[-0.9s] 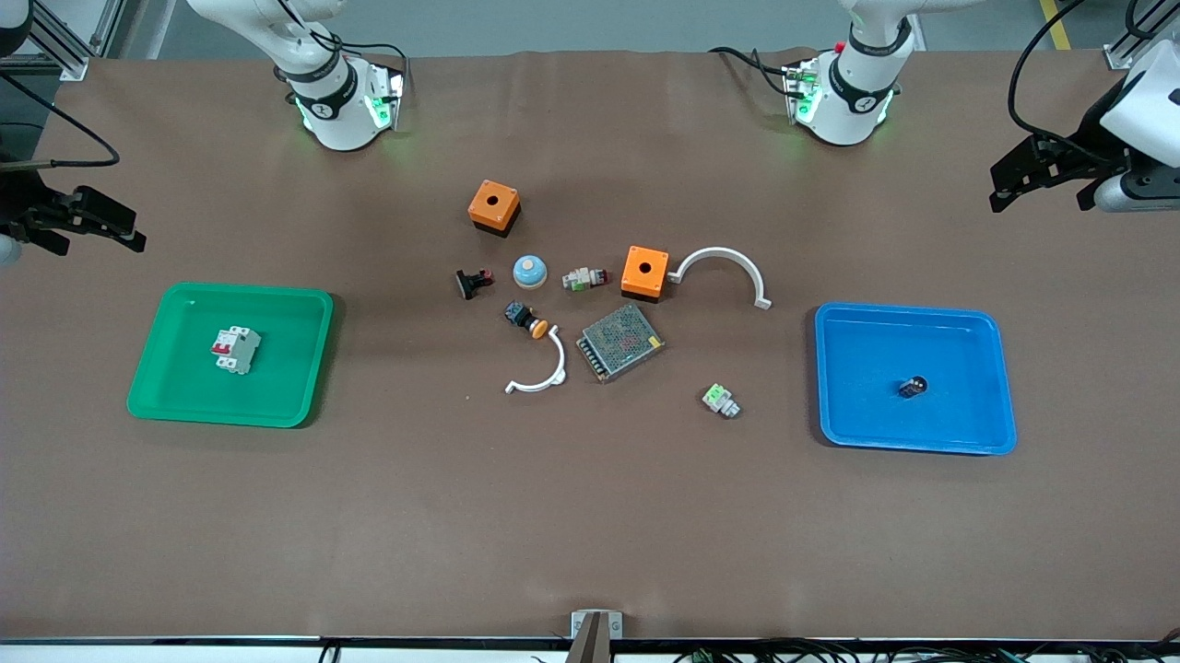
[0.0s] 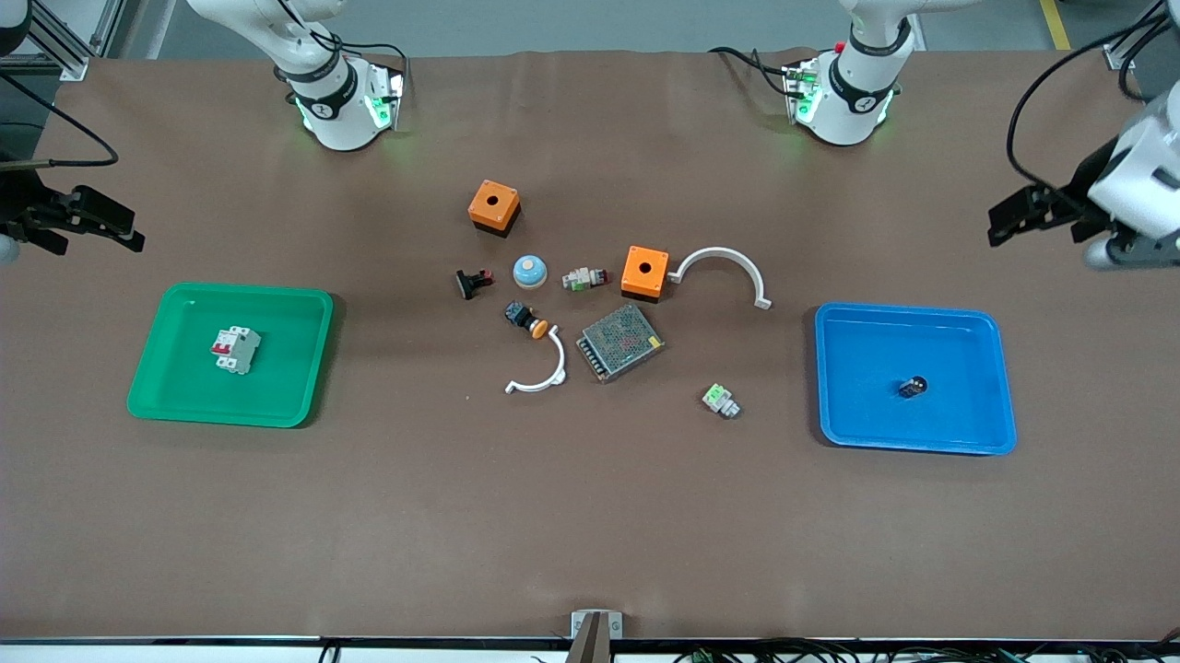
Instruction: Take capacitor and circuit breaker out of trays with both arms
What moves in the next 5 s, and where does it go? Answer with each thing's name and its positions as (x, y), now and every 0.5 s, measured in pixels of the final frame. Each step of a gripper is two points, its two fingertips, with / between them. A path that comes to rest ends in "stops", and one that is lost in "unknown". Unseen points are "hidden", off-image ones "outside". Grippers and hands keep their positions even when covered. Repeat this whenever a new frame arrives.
white circuit breaker: (236, 350) (236, 350) (236, 350) (236, 350) (236, 350) (236, 350) (236, 351) (258, 354) (345, 359) (447, 363) (479, 361)
small black capacitor: (913, 387) (913, 387) (913, 387) (913, 387) (913, 387) (907, 384) (878, 367) (812, 343) (730, 324) stops
robot's left gripper: (994, 240)/(1070, 237) (964, 321)/(1026, 314) (913, 374)/(963, 367) (902, 395)/(942, 388) (898, 395)/(927, 389) (902, 393)/(919, 389) (904, 388)/(921, 384) (804, 348)/(822, 343) (728, 328)/(744, 322) (710, 335)/(736, 322) (742, 362)/(789, 340)
robot's right gripper: (69, 248)/(140, 245) (53, 248)/(126, 245) (69, 293)/(134, 296) (118, 343)/(171, 351) (185, 348)/(230, 357) (210, 352)/(253, 360) (234, 349)/(255, 353) (236, 353)/(255, 356) (338, 360)/(358, 361) (449, 358)/(469, 360) (480, 356)/(499, 359)

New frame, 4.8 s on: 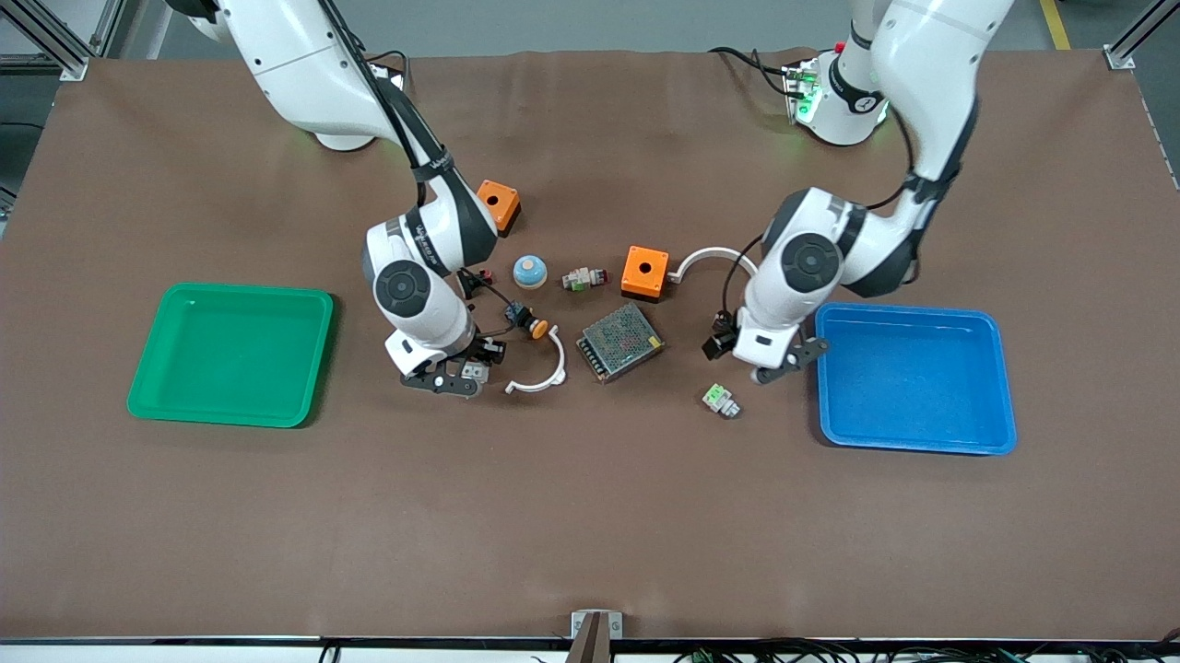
robot's left gripper: (716, 352)/(757, 331) (821, 375)/(877, 355) (967, 358)/(1036, 342) (1048, 276)/(1132, 269) (1069, 227)/(1149, 224) (1039, 222)/(1118, 220) (1018, 220)/(1098, 220) stops
robot's right gripper: (473, 358)/(493, 361) (483, 354)/(503, 358) (420, 379)/(470, 386) (252, 384)/(310, 388) (130, 353)/(191, 355) (97, 351)/(160, 353) (82, 350)/(148, 353) (86, 336)/(151, 338) (58, 286)/(126, 287) (40, 254)/(111, 255) (54, 250)/(123, 251)

